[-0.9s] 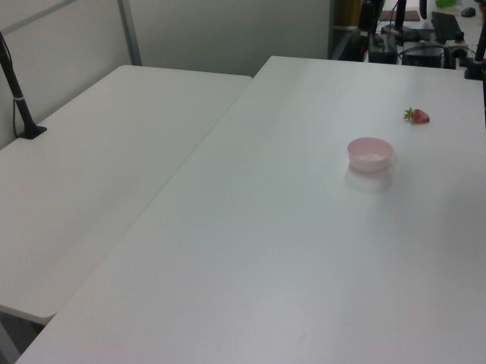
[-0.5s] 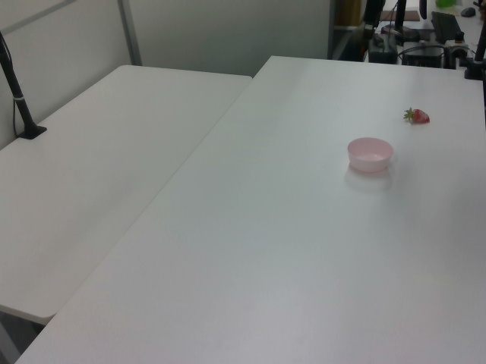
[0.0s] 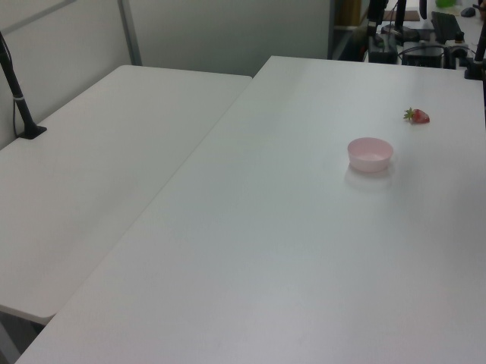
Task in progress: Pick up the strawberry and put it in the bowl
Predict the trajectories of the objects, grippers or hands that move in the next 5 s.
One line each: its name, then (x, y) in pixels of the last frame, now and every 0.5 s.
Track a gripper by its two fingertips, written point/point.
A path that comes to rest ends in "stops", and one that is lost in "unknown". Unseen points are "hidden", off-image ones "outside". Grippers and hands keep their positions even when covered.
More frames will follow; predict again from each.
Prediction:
red strawberry: (418, 116) (418, 116) (418, 116) (418, 116) (418, 117) (418, 117) (413, 103) (375, 95) (371, 128) (370, 155) (369, 158)
gripper: (378, 25)/(372, 36) (391, 37)/(388, 49) (416, 63)/(417, 76) (413, 98)/(416, 113) (415, 112)/(418, 123) (416, 114)/(418, 121) (411, 102)/(413, 108) (372, 90)/(374, 97) (360, 129)/(362, 136) (365, 132)/(369, 147) (365, 52)/(363, 68)

